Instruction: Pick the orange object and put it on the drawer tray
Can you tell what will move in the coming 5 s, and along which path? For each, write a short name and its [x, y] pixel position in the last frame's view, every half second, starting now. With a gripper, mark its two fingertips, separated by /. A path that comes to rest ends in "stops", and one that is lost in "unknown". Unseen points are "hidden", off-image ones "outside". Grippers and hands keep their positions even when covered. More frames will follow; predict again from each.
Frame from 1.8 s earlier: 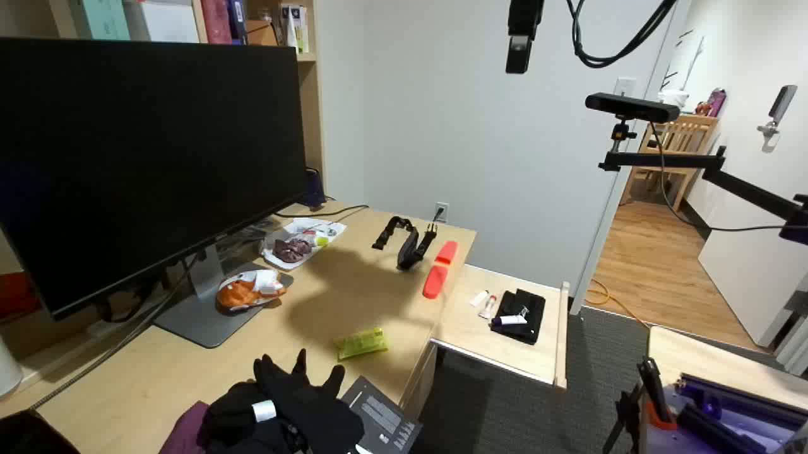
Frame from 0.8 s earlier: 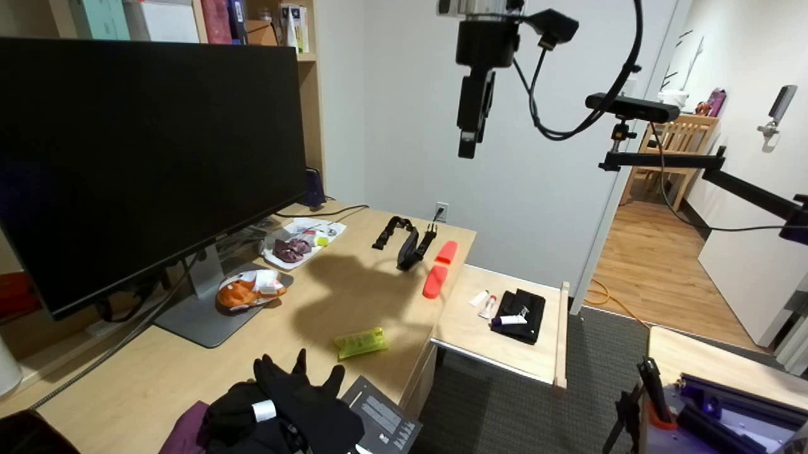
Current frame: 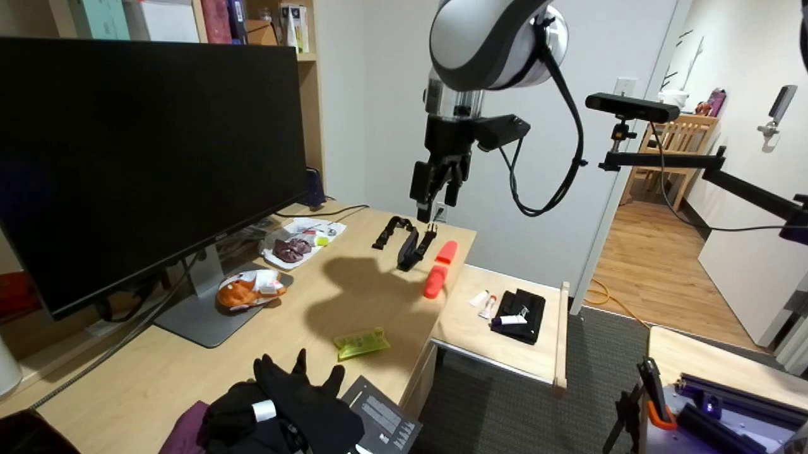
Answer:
gripper: [449, 205]/[424, 220] [448, 208]/[422, 223] [441, 213]/[403, 219] [436, 221]/[394, 218] [446, 231]/[407, 223] [475, 255]/[441, 249] [477, 259]/[443, 254] [477, 273]/[442, 267] [469, 279]/[435, 272] [465, 283]/[431, 276] [464, 284]/[431, 277]

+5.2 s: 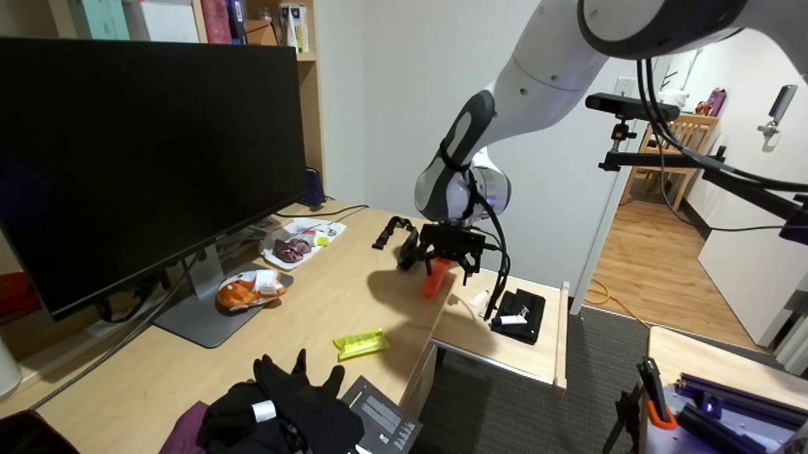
gripper: [463, 283]/[430, 275] [463, 280]/[432, 272] [455, 280]/[440, 276] [457, 284]/[454, 283] [491, 286]/[488, 286] [504, 284]/[487, 283] [490, 282]/[457, 279] [471, 281]/[434, 276] [460, 279]/[425, 275] [456, 285]/[421, 282] [445, 287]/[426, 285]

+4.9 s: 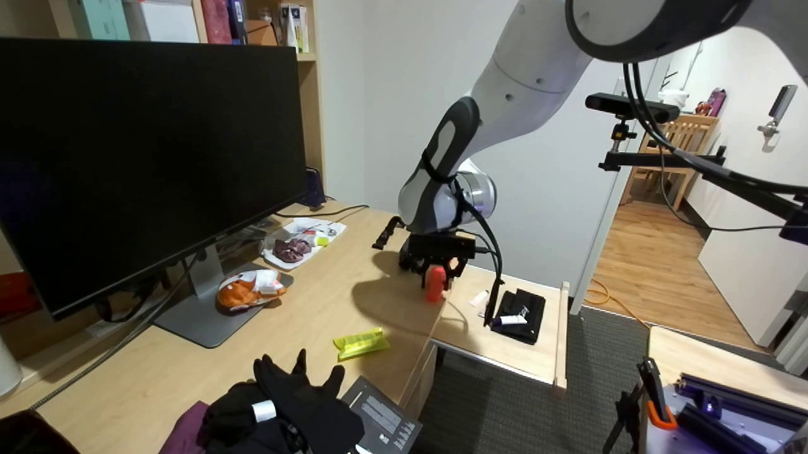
orange plastic case: [436, 284] [449, 278] [465, 274] [495, 286] [519, 294] [536, 298] [542, 302] [542, 306] [544, 310] [546, 312] [549, 314]
gripper: [446, 287]/[424, 285] [448, 284]/[431, 282] [474, 277]/[458, 275] [505, 290]/[488, 289] [528, 297]/[510, 297] [549, 300]/[532, 299] [546, 303]/[529, 301] [551, 308]/[534, 307] [555, 312]/[533, 310] [557, 310]/[520, 307] [541, 306]/[505, 302]

